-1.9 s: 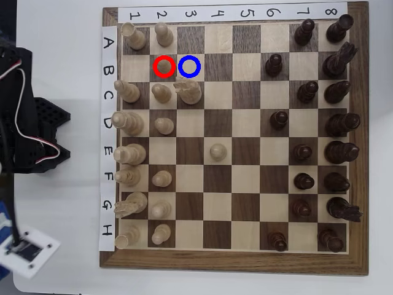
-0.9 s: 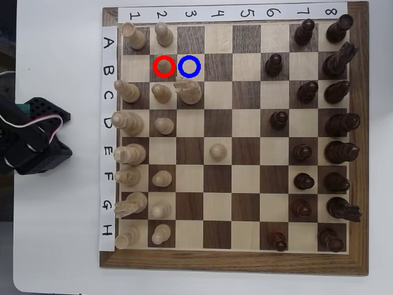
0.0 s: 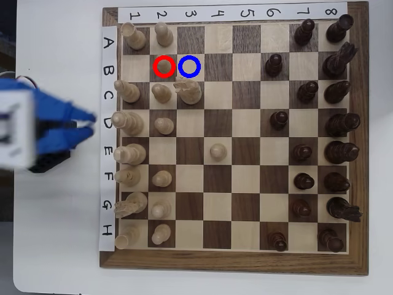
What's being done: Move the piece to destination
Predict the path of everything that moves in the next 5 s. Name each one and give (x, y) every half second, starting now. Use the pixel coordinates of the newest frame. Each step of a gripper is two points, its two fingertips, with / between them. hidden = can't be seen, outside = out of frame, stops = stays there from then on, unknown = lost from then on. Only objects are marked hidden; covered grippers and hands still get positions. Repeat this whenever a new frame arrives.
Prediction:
gripper: (108, 127)/(108, 127) (122, 78)/(122, 78) (116, 65)/(116, 65) (126, 62)/(126, 63) (138, 61)/(140, 65) (151, 59)/(154, 69) (152, 62)/(155, 73) (152, 62)/(155, 73) (154, 61)/(157, 71) (155, 54)/(158, 63) (160, 53)/(163, 62)

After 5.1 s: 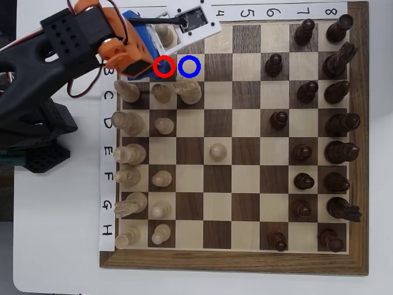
light wooden pawn: (163, 65) (163, 65) (163, 65) (163, 65) (165, 66) (165, 66) (162, 60) (159, 47) (166, 48) (177, 57) (183, 62)
gripper: (161, 52)/(165, 63) (164, 53)/(168, 66) (166, 46)/(170, 58) (162, 50)/(163, 54) (163, 61)/(164, 65) (159, 62)/(161, 66) (161, 54)/(163, 59) (157, 38)/(158, 43) (163, 25)/(165, 31) (184, 38)/(186, 43) (183, 52)/(185, 56)

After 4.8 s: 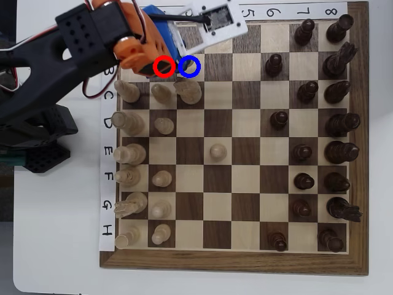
gripper: (184, 48)/(186, 53) (184, 54)/(185, 59) (189, 54)/(190, 58) (190, 55)/(191, 60) (192, 54)/(195, 66) (193, 53)/(197, 68) (189, 46)/(193, 60) (184, 49)/(189, 63) (188, 42)/(193, 57) (187, 29)/(193, 46) outside/(180, 13)

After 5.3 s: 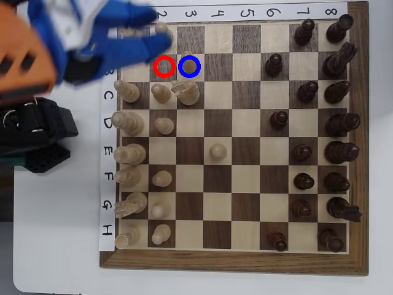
gripper: (161, 12)/(168, 30) (157, 181)/(157, 183) outside outside (16, 264)/(15, 266) (32, 243)/(32, 243) (34, 241)/(34, 241) stops

